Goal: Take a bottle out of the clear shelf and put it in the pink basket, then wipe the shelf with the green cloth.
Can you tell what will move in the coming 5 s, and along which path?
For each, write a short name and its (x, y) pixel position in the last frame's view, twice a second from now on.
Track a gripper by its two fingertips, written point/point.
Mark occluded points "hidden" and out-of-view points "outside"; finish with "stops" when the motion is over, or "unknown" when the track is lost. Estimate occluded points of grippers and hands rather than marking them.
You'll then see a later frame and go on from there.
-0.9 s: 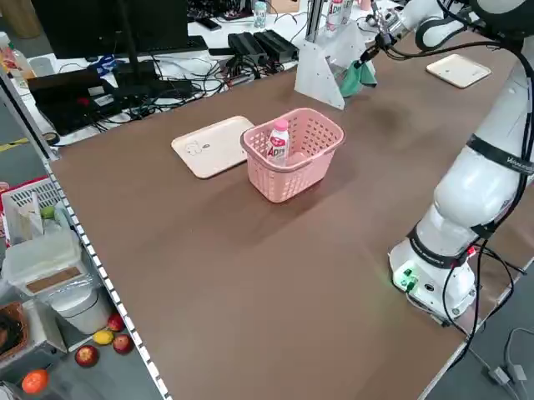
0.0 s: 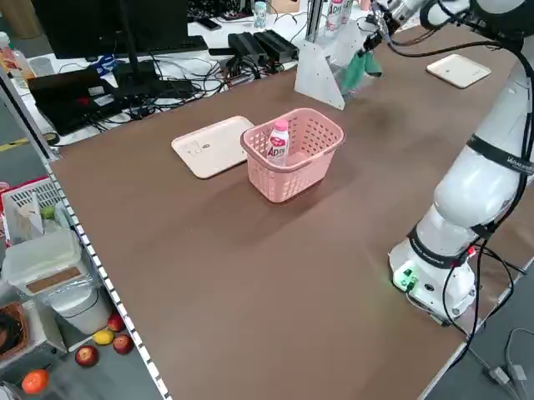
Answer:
green cloth: (360, 68) (389, 58) (418, 48) (447, 38) (460, 45) (467, 51) (469, 58) (470, 61) stops
robot's right gripper: (359, 56)/(359, 56) (381, 46)/(381, 46) (423, 27)/(422, 27) (446, 28)/(446, 28) (461, 33)/(461, 33) (476, 39)/(476, 39) (473, 47)/(473, 47) (475, 52)/(475, 52) (472, 55)/(473, 55) (470, 53)/(477, 53) (470, 36)/(478, 36)

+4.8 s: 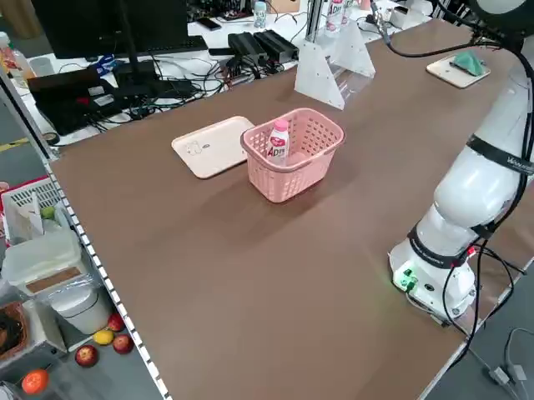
robot's right gripper: (469, 46)/(477, 46) (469, 20)/(476, 21) outside/(468, 1) outside outside outside outside stops

